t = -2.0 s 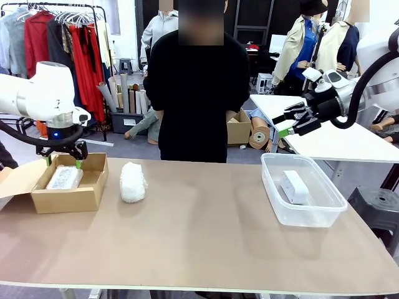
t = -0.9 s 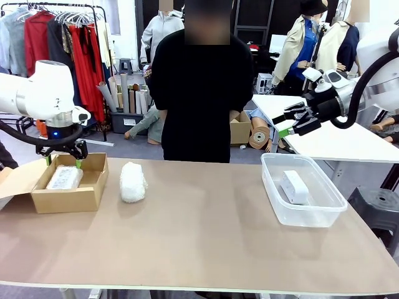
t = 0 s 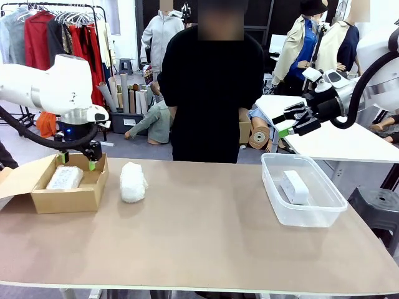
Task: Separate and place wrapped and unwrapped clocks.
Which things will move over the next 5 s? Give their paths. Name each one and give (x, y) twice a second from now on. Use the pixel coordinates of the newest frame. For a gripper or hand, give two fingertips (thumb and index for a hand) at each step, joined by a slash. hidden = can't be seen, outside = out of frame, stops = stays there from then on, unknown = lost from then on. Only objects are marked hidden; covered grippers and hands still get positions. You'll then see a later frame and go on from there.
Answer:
hand on the left: outside outside outside outside outside outside outside outside (171, 156)/(167, 159) (156, 137)/(150, 140) (148, 132)/(140, 141)
robot's left gripper: (90, 169)/(66, 162) (102, 161)/(90, 155) (100, 147)/(102, 138) (101, 141)/(106, 128) (104, 141)/(109, 129) (102, 133)/(109, 121) (86, 123)/(96, 110) stops

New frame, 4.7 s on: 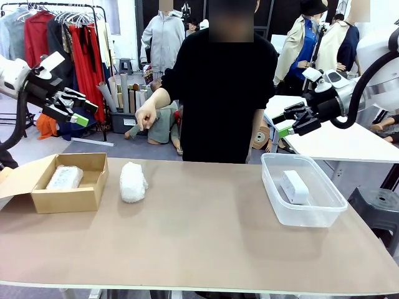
hand on the left: (148, 127)/(142, 130) (147, 136)/(138, 149) (147, 136)/(138, 151) (147, 135)/(138, 149) (147, 136)/(138, 149) (148, 135)/(139, 147) (150, 134)/(140, 146) (151, 134)/(141, 144) stops
robot's left gripper: (88, 123)/(97, 110) (88, 123)/(97, 110) (88, 123)/(97, 110) (88, 123)/(97, 110) (88, 123)/(97, 110) (88, 123)/(97, 110) (97, 114)/(100, 102) (117, 133)/(111, 123) (124, 143)/(116, 134) (123, 141)/(116, 132) (140, 142)/(120, 139)

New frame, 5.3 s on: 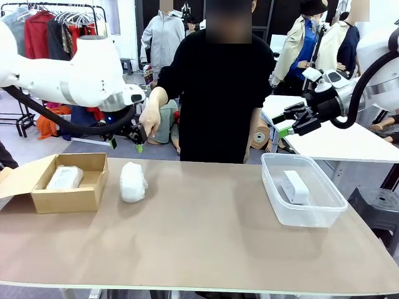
hand on the left: (153, 135)/(143, 144) (153, 136)/(143, 145) (162, 143)/(155, 150) (172, 149)/(168, 155) (180, 152)/(178, 156) outside outside outside outside outside outside
robot's left gripper: (140, 152)/(117, 147) (145, 164)/(121, 161) (143, 173)/(120, 169) (144, 176)/(121, 173) (144, 179)/(121, 178) (145, 181)/(122, 180) (146, 182)/(123, 181) (146, 182)/(123, 181) (143, 183)/(127, 183) stops

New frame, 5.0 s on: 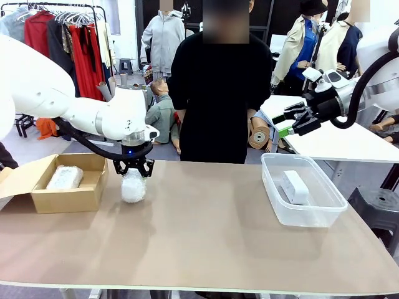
white bubble-wrapped clock: (133, 183) (135, 169) (137, 140) (141, 115) (145, 100) (147, 97) (147, 98) (147, 98) (144, 99) (139, 102) (121, 111)
robot's left gripper: (143, 184)/(130, 182) (145, 171)/(132, 168) (148, 145)/(134, 140) (154, 118)/(140, 113) (158, 102)/(144, 97) (160, 101)/(145, 95) (160, 101)/(145, 95) (160, 101)/(145, 95) (160, 101)/(145, 95) (158, 103)/(144, 97) (135, 114)/(118, 109)

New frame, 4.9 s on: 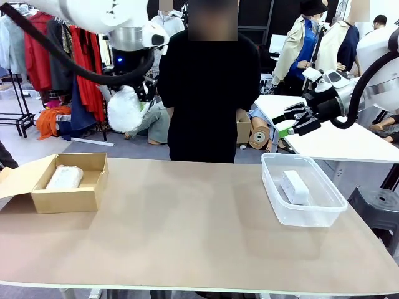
white bubble-wrapped clock: (127, 109) (99, 117) (88, 121) (82, 125) (78, 134) (77, 144) (78, 152) (82, 159) (86, 166) (87, 170) (86, 173)
robot's left gripper: (140, 110)/(125, 105) (112, 119)/(95, 116) (92, 120)/(75, 118) (93, 121)/(76, 119) (89, 134)/(73, 133) (86, 141)/(71, 141) (88, 155)/(74, 155) (95, 159)/(81, 159) (97, 165)/(83, 165) (97, 166)/(83, 166) (96, 171)/(82, 171)

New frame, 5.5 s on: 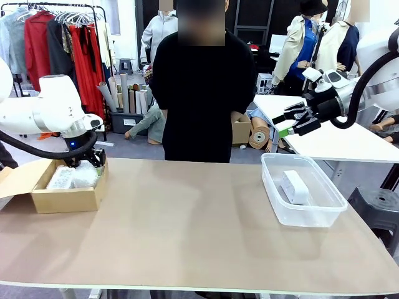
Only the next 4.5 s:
robot's left gripper: (98, 175)/(85, 175) (98, 176)/(84, 176) (99, 176)/(82, 176) (102, 170)/(79, 171) (103, 164)/(80, 165) (102, 163)/(79, 164) (103, 163)/(79, 164) (102, 164)/(79, 164) (108, 166)/(86, 165) (110, 156)/(100, 150)

